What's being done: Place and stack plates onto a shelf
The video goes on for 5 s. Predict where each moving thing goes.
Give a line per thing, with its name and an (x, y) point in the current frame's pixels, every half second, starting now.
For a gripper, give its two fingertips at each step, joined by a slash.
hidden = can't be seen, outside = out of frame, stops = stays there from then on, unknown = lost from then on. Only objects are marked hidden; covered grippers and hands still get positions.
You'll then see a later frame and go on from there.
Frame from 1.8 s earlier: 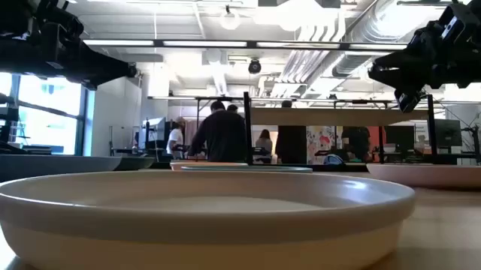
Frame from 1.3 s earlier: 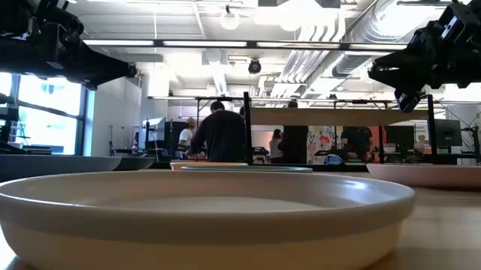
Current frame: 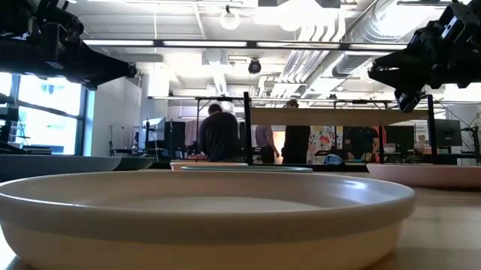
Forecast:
robot's left gripper: (131, 71)/(129, 68) (131, 71)/(129, 67) (132, 61)/(129, 53) (129, 39)/(126, 29) (125, 31)/(123, 20) outside outside outside outside (136, 11)/(138, 3) (134, 20)/(135, 11)
robot's right gripper: (375, 65)/(370, 75) (375, 65)/(370, 75) (375, 65)/(370, 75) (375, 65)/(370, 76) (373, 64)/(369, 75) outside outside outside/(376, 13) (374, 41)/(382, 53) (386, 97)/(396, 105) (396, 144)/(406, 146)

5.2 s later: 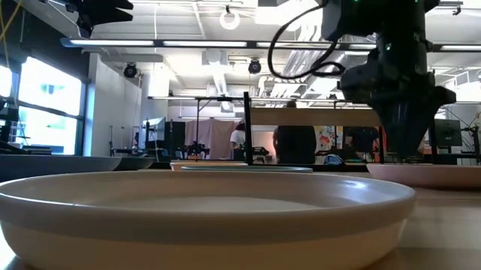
pink plate: (440, 175) (440, 175) (443, 175) (431, 152) (419, 129) (406, 106) (388, 80) (367, 57) (337, 67) (336, 77) (354, 92)
robot's left gripper: (134, 20)/(135, 11) (134, 19)/(135, 11) (134, 20)/(135, 11) (134, 20)/(135, 11) (134, 20)/(135, 11) (134, 20)/(135, 11) (134, 20)/(135, 11) (134, 23)/(135, 15) (133, 24)/(135, 17) (132, 26)/(135, 19) (131, 27)/(134, 21)
robot's right gripper: (398, 157)/(408, 157) (406, 180)/(416, 178) (415, 182)/(416, 182) (399, 154)/(399, 154) (376, 106)/(376, 106) (374, 77)/(374, 77) (370, 46)/(370, 46) (348, 31)/(348, 31) (330, 49)/(330, 49) (332, 68)/(332, 68) (350, 89)/(350, 89)

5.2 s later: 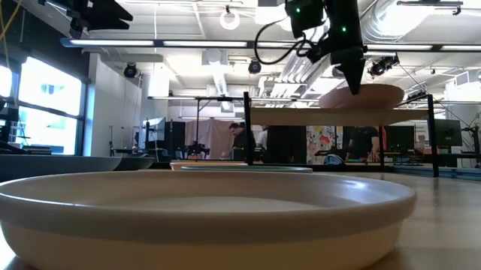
robot's left gripper: (131, 28)/(134, 21) (131, 28)/(134, 21) (131, 28)/(134, 21) (131, 28)/(134, 21) (115, 56)/(116, 46) (105, 77)/(110, 66) (81, 105)/(87, 95) (73, 130)/(81, 124) (77, 152)/(85, 147) (69, 172)/(77, 170) (60, 172)/(62, 172)
robot's right gripper: (356, 95)/(356, 95) (360, 99)/(360, 99) (352, 102)/(353, 101) (334, 83)/(335, 84) (317, 50)/(320, 52) (321, 35)/(325, 39) (327, 24)/(331, 28) stops

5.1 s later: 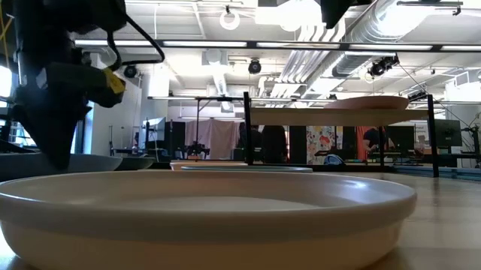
blue plate: (42, 167) (61, 138) (94, 113) (142, 96) (176, 79) (193, 69) (192, 70) (191, 71) (190, 76) (222, 79) (271, 54)
robot's left gripper: (59, 168)/(60, 168) (66, 113)/(66, 113) (64, 80)/(64, 80) (78, 84)/(78, 84) (129, 80)/(129, 80) (135, 78)/(135, 78) (136, 78)/(136, 78) (138, 80)/(136, 81) (134, 87)/(123, 90) (139, 83)/(124, 87) (152, 44)/(143, 49)
robot's right gripper: (327, 25)/(330, 28) (326, 24)/(329, 28) (319, 23)/(323, 28) (301, 19)/(313, 29) (286, 29)/(301, 39) (258, 49)/(274, 58) (251, 69)/(263, 74) (250, 69)/(251, 69) (250, 69)/(250, 69) (276, 67)/(276, 67) (315, 42)/(315, 42)

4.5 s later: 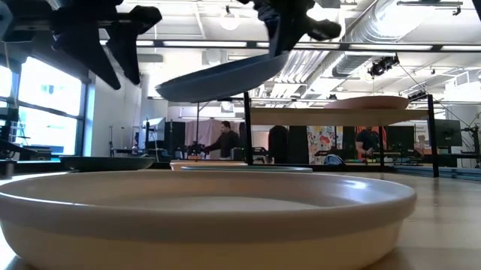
blue plate: (222, 79) (271, 54) (302, 31) (319, 24) (336, 39) (356, 62) (369, 82) (360, 90) (360, 93) (362, 95) (362, 98)
robot's left gripper: (139, 83)/(124, 87) (152, 44)/(143, 49) (153, 27)/(149, 31) (153, 34)/(150, 38) (151, 41)/(150, 46) (150, 45)/(149, 50) stops
robot's right gripper: (276, 67)/(276, 67) (315, 42)/(315, 42) (342, 18)/(342, 18) (356, 16)/(356, 16) (376, 39)/(376, 39) (407, 58)/(407, 58) (405, 82)/(405, 82) (396, 91)/(396, 91) (395, 91)/(395, 92) (387, 90)/(396, 94) (388, 86)/(397, 90)

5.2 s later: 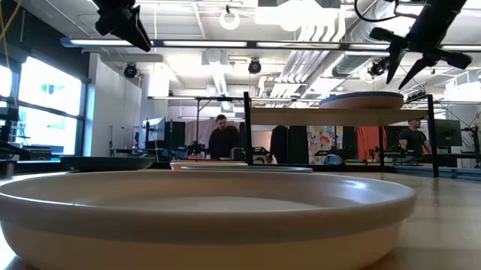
dark green plate: (107, 164) (107, 164) (107, 164) (107, 164) (107, 164) (107, 164) (107, 164) (105, 162) (102, 149) (112, 127) (122, 106)
robot's left gripper: (150, 46)/(150, 50) (145, 53)/(145, 56) (118, 69)/(118, 70) (100, 98)/(101, 99) (111, 121)/(113, 123) (114, 147)/(116, 151) (106, 165)/(107, 170) (110, 168)/(110, 169) (95, 146)/(95, 146) (81, 117)/(81, 117) (65, 107)/(64, 107)
robot's right gripper: (388, 85)/(397, 89) (348, 58)/(355, 65) (312, 26)/(317, 36) (285, 12)/(291, 26) (289, 5)/(294, 21) (293, 1)/(298, 18) (293, 1)/(298, 18) (293, 1)/(298, 18) outside/(291, 16) (284, 5)/(289, 20) (280, 9)/(286, 27)

